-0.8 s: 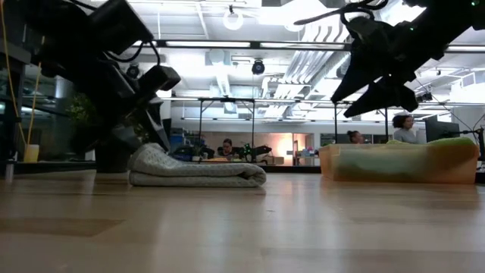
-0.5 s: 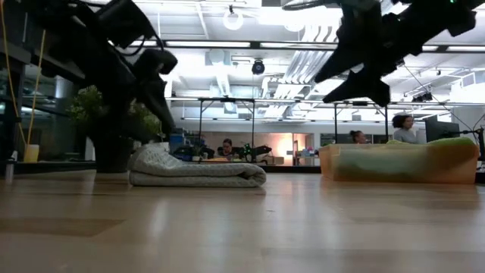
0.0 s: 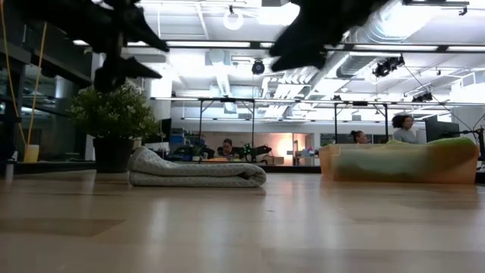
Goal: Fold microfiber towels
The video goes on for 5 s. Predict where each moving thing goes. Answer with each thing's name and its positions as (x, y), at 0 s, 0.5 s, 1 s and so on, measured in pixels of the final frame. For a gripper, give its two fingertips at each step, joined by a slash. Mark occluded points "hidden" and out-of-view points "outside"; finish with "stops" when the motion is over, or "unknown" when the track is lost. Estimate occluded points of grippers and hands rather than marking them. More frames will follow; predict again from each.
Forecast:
folded gray microfiber towel: (196, 171) (196, 171) (199, 171) (229, 174) (258, 155) (293, 104) (335, 42) (365, 57) (373, 102) (373, 121) (383, 138)
robot's left gripper: (162, 79)/(169, 55) (166, 58)/(172, 32) stops
robot's right gripper: (274, 56)/(276, 71) (207, 147)/(207, 143) (211, 197)/(212, 190) (248, 206)/(247, 206) (275, 158)/(275, 158) (296, 54)/(296, 54) (329, 6)/(329, 6) (383, 34)/(383, 34) (364, 82)/(364, 82) (368, 106)/(368, 106) (377, 134)/(377, 134)

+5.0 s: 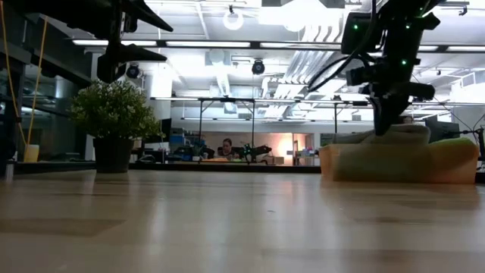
folded gray microfiber towel: (383, 138) (390, 146) stops
robot's left gripper: (166, 58)/(172, 31) (166, 56)/(172, 30) (175, 28)/(175, 8) (150, 2)/(150, 1) (132, 51)/(132, 51) stops
robot's right gripper: (377, 134)/(377, 134) (390, 134)/(387, 132) (335, 54)/(343, 66) outside (334, 11)/(334, 11) (376, 24)/(376, 24) (396, 58)/(396, 58) (393, 63)/(393, 63) stops

